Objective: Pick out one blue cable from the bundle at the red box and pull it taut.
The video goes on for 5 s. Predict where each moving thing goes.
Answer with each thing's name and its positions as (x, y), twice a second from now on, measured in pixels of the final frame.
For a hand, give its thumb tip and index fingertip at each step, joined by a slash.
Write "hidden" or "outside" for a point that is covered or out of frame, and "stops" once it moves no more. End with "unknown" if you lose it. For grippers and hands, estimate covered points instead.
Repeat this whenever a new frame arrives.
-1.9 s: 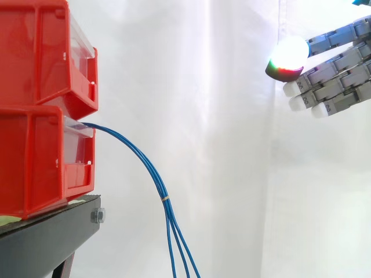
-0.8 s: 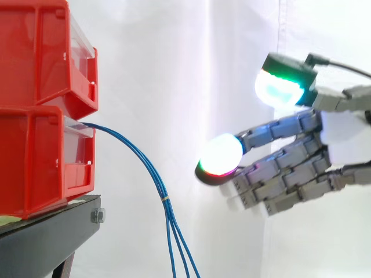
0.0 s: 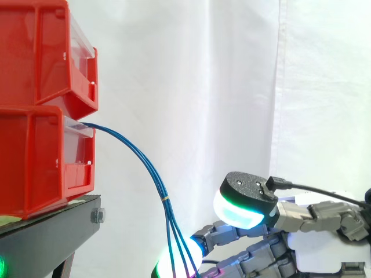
blue cable: (158, 176) (158, 176) (158, 176) (158, 176) (158, 176) (158, 176) (159, 176) (162, 176) (164, 176) stops
blue cable: (155, 176) (155, 176) (155, 176) (155, 176) (155, 176) (155, 176) (156, 176) (158, 175) (161, 175) stops
five-fingered robot hand: (222, 208)/(173, 264) (214, 201)/(159, 250) (207, 195)/(145, 236) (199, 194)/(136, 238) (194, 193)/(132, 237) (189, 192)/(132, 233) (185, 189)/(137, 226) (184, 184)/(142, 222) (183, 178)/(147, 217) (180, 172)/(148, 212) (178, 176)/(148, 209)

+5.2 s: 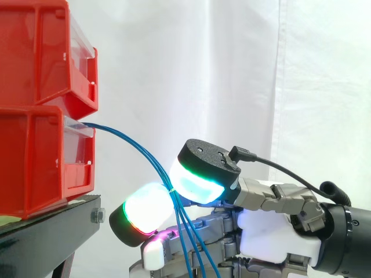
blue cable: (166, 175) (163, 176) (165, 177) (169, 175) (177, 170) (178, 171) (179, 172) (182, 171) (186, 168) stops
blue cable: (163, 174) (161, 174) (162, 174) (165, 172) (173, 166) (174, 166) (175, 167) (177, 166) (181, 164) stops
blue cable: (159, 172) (158, 173) (159, 173) (162, 169) (170, 164) (172, 165) (173, 166) (175, 165) (179, 163) stops
five-fingered robot hand: (177, 178)/(147, 209) (172, 181)/(144, 206) (174, 183)/(147, 206) (175, 173)/(150, 196) (180, 159)/(156, 185) (181, 160)/(159, 186) (183, 162)/(162, 187) (185, 159)/(164, 186) (186, 150)/(165, 181) (184, 141)/(165, 179) (184, 150)/(166, 180)

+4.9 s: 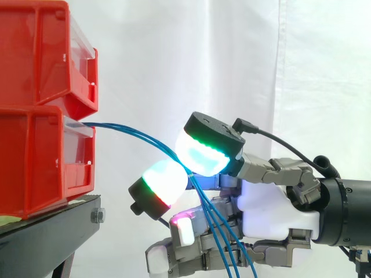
five-fingered robot hand: (183, 149)/(166, 181) (185, 153)/(166, 180) (183, 141)/(164, 176) (183, 140)/(163, 175) (184, 146)/(164, 174) (180, 133)/(162, 174) (180, 145)/(162, 173) (182, 147)/(162, 172) (186, 150)/(161, 169) (190, 155)/(162, 170) (193, 158)/(162, 169)

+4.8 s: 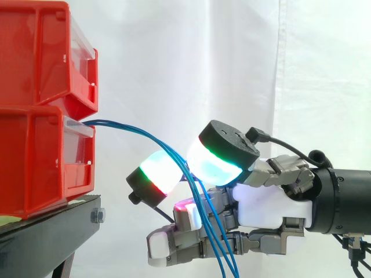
blue cable: (187, 163) (190, 162) (193, 161) (195, 160) (195, 160) (194, 159) (195, 156) (210, 149) (218, 148) (215, 153) (220, 152)
blue cable: (181, 163) (179, 161) (176, 160) (167, 159) (163, 159) (165, 160) (166, 159) (162, 157) (157, 158) (155, 160) (155, 160)
blue cable: (178, 160) (172, 163) (165, 166) (158, 167) (156, 167) (156, 167) (156, 166) (150, 166) (147, 166) stops
five-fingered robot hand: (194, 158)/(162, 170) (192, 158)/(163, 167) (189, 159)/(164, 164) (190, 153)/(165, 163) (180, 127)/(165, 162) (175, 126)/(164, 160) (176, 125)/(165, 156) (191, 121)/(185, 154) (202, 125)/(198, 159) (204, 133)/(200, 167) (211, 133)/(206, 167)

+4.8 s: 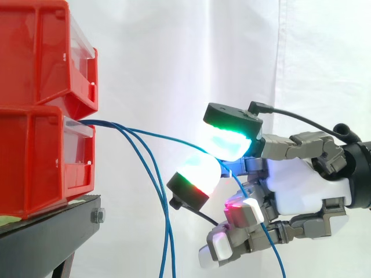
blue cable: (214, 156) (228, 145) (242, 134) (251, 127) (252, 125) stops
blue cable: (154, 162) (156, 159) (158, 156) stops
five-fingered robot hand: (205, 138)/(201, 171) (219, 126)/(215, 160) (233, 115)/(229, 149) (241, 107)/(236, 141) (240, 104)/(235, 138) stops

